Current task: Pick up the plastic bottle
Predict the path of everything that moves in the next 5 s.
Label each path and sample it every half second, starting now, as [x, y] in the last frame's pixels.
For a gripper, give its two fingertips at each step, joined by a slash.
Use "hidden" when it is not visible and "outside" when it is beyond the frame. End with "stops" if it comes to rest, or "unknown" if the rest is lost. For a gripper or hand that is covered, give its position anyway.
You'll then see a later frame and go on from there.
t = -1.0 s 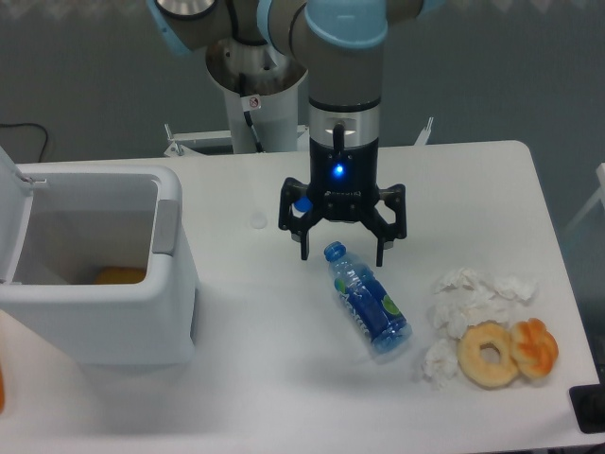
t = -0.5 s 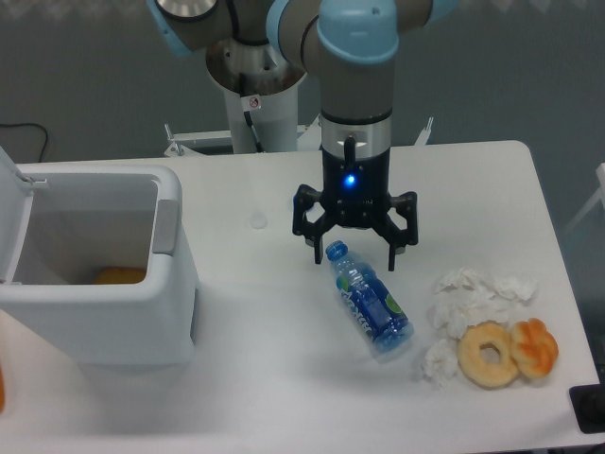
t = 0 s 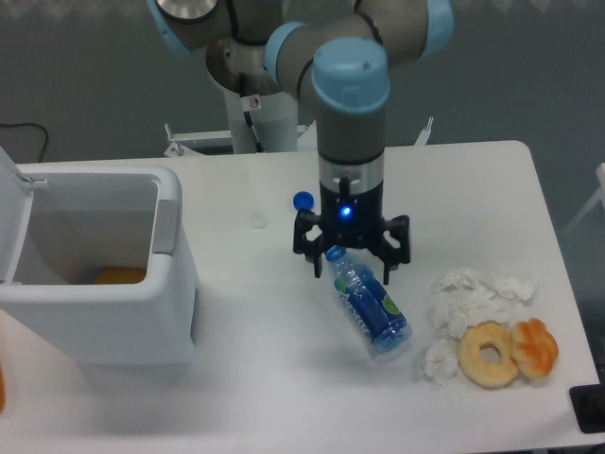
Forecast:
gripper: [387, 279]/[325, 273] [385, 287]/[326, 289] [421, 280]/[369, 299] [412, 311]/[367, 334] [415, 327]/[369, 346] [414, 325]/[368, 341] [415, 320]/[370, 337] [412, 323]/[367, 339] stops

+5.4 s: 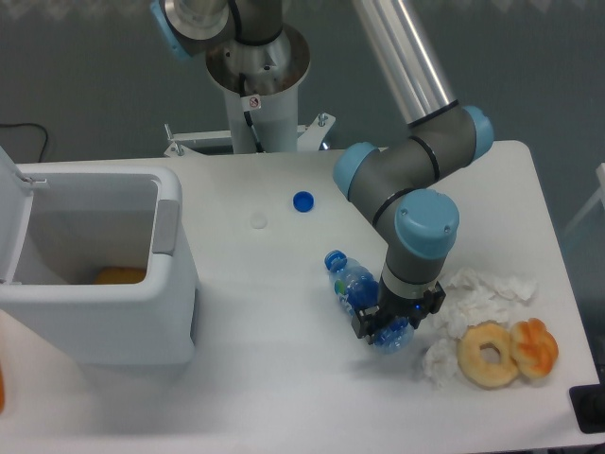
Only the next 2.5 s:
blue plastic bottle: [369, 304] [369, 301] [369, 298] [359, 291] [337, 283] [315, 275]
gripper: [411, 324]/[370, 338] [410, 323]/[371, 336] [413, 314]/[371, 327] [409, 309]/[360, 319] [376, 302]/[318, 295] [344, 297]/[285, 280]

